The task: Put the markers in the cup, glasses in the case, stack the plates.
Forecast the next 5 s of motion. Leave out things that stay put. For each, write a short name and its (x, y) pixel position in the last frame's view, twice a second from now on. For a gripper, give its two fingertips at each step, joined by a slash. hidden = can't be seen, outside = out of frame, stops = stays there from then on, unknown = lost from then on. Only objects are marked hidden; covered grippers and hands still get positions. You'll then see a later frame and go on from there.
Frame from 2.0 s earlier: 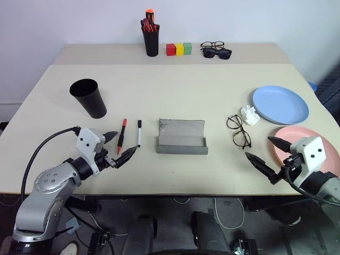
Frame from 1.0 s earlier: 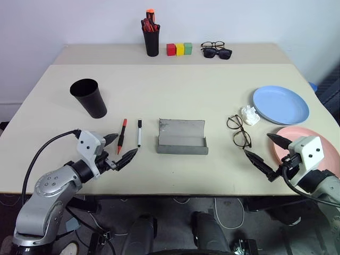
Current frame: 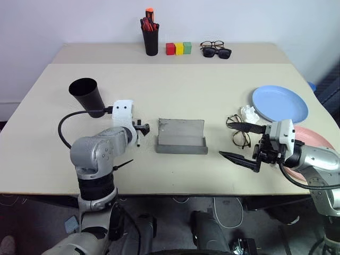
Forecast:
red and black marker: hidden (123, 136) (125, 133) (122, 134) (122, 134) (122, 130) (100, 95) (78, 61) (71, 56) (75, 62) (83, 75)
left gripper: (123, 126)/(149, 127) (118, 131)/(136, 133) (119, 131)/(130, 134) (117, 131)/(125, 135) (119, 130)/(128, 135) (120, 125)/(126, 128) (97, 90)/(102, 91) (75, 54)/(79, 54) (67, 48)/(71, 47) (70, 52)/(75, 52) (89, 74)/(101, 75)
right gripper: (226, 124)/(218, 151) (227, 120)/(217, 147) (228, 118)/(217, 145) (228, 118)/(217, 145) (230, 120)/(218, 146) (231, 118)/(217, 143) (223, 107)/(210, 133) (215, 96)/(203, 122) (212, 91)/(200, 117) (212, 90)/(199, 115) (217, 92)/(203, 117)

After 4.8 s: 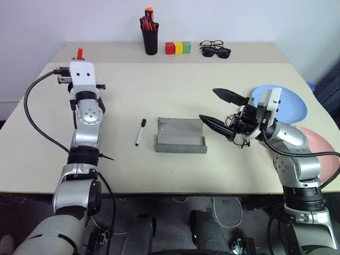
red and black marker: (80, 69) (87, 85) (93, 94) (95, 94) (95, 94) hidden (95, 92) (95, 92) hidden hidden hidden
white marker with black cap: (141, 132) (140, 132) (140, 132) (140, 131) (139, 129) hidden (61, 40) (67, 51) (78, 66) hidden hidden
left gripper: (74, 57)/(83, 58) (111, 99)/(128, 100) (131, 125)/(150, 127) (131, 125)/(146, 127) (136, 123)/(145, 124) (121, 66)/(127, 67) (74, 24)/(80, 24) (58, 33)/(64, 33) (72, 53)/(77, 53) (69, 56)/(88, 56) (99, 82)/(116, 87)
right gripper: (212, 90)/(199, 115) (224, 96)/(209, 120) (233, 101)/(217, 124) (236, 102)/(219, 125) (237, 102)/(219, 124) (227, 98)/(211, 122) (212, 95)/(198, 119) (207, 94)/(194, 118) (207, 95)/(194, 118) (209, 94)/(196, 118) (226, 111)/(211, 133)

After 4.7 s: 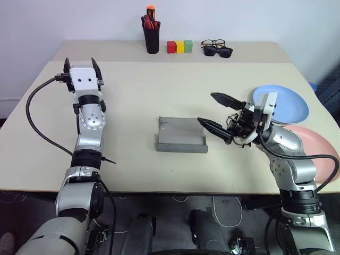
gray glasses case: (182, 137) (182, 137) (182, 137) (178, 136) (174, 134) (175, 134) (186, 137) (189, 137) (190, 134) stops
left gripper: (67, 57)/(92, 57) (120, 99)/(132, 106) (173, 140)/(172, 155) (170, 143)/(170, 155) (168, 145)/(170, 153) (171, 146)/(173, 151) (181, 148)/(184, 154) (184, 148)/(187, 157) (187, 141)/(192, 160) (179, 135)/(184, 151) (171, 126)/(176, 144)
right gripper: (210, 94)/(197, 118) (236, 122)/(220, 143) (263, 149)/(242, 167) (258, 144)/(238, 163) (254, 138)/(235, 157) (253, 136)/(234, 156) (255, 137)/(236, 156) (255, 133)/(235, 151) (254, 131)/(236, 149) (250, 128)/(235, 141) (245, 127)/(234, 135)

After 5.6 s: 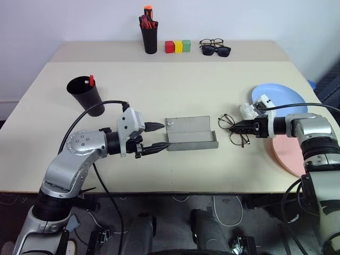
gray glasses case: (190, 134) (190, 134) (188, 134) (188, 134) (189, 134) (192, 134) (192, 135) (196, 140) (199, 147) stops
tortoiseshell round glasses: (234, 130) (231, 126) (194, 117) (190, 126) (191, 132) (193, 137) (194, 141) (197, 145) hidden hidden hidden
pink plate: (305, 153) (305, 153) (302, 150) (302, 150) (304, 151) (306, 153) (307, 154) (307, 154) (307, 154) (307, 152) (308, 145)
left gripper: (165, 126)/(171, 144) (163, 124)/(169, 142) (148, 133)/(155, 150) (134, 146)/(139, 166) (144, 128)/(148, 142) (157, 106)/(159, 112) (168, 100)/(169, 102) (181, 125)/(182, 128) (188, 146)/(188, 150) (191, 132)/(191, 145) (198, 121)/(200, 147)
right gripper: (231, 126)/(228, 130) (230, 122)/(228, 124) (195, 114)/(193, 118) (189, 124)/(188, 128) (209, 136)/(205, 145) (235, 149)/(226, 164) (258, 152)/(244, 170) (266, 146)/(249, 163) (272, 147)/(254, 162) (286, 148)/(267, 156) (274, 147)/(264, 151)

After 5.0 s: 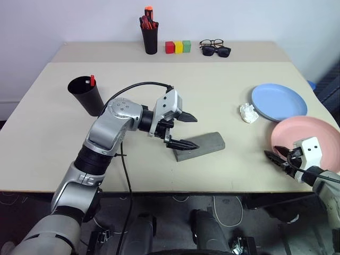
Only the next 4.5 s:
red and black marker: (95, 92) (95, 92) (95, 92) (90, 95) (89, 95) (88, 95) (87, 95) (86, 96) (86, 96) (92, 94)
white marker with black cap: (92, 95) (92, 95) (92, 95) (87, 97) (86, 97) (85, 98) (85, 98) (83, 99) (84, 98) (90, 97)
pink plate: (308, 145) (304, 115) (302, 80) (281, 84) (271, 89) (269, 88) (269, 88) (268, 87) (269, 88) (275, 90)
blue plate: (280, 103) (278, 98) (277, 93) (272, 92) (270, 91) (268, 90) (268, 90) (267, 89) (268, 90) (274, 92)
crumpled white tissue: (249, 113) (249, 113) (249, 113) (246, 112) (244, 111) (242, 109) (251, 98) (284, 64) (264, 93) (269, 95)
left gripper: (198, 121)/(200, 147) (193, 117)/(198, 142) (189, 114)/(197, 139) (177, 115)/(189, 138) (172, 116)/(185, 138) (171, 117)/(182, 139) (169, 117)/(180, 140) (168, 116)/(180, 138) (156, 114)/(171, 134) (130, 114)/(150, 127)
right gripper: (274, 147)/(264, 151) (274, 120)/(270, 123) (276, 89)/(273, 91) (267, 79)/(259, 85) (264, 84)/(251, 93) (249, 108)/(239, 114) (252, 99)/(246, 101) (295, 59)/(286, 61) (307, 68)/(286, 70) (294, 118)/(276, 129)

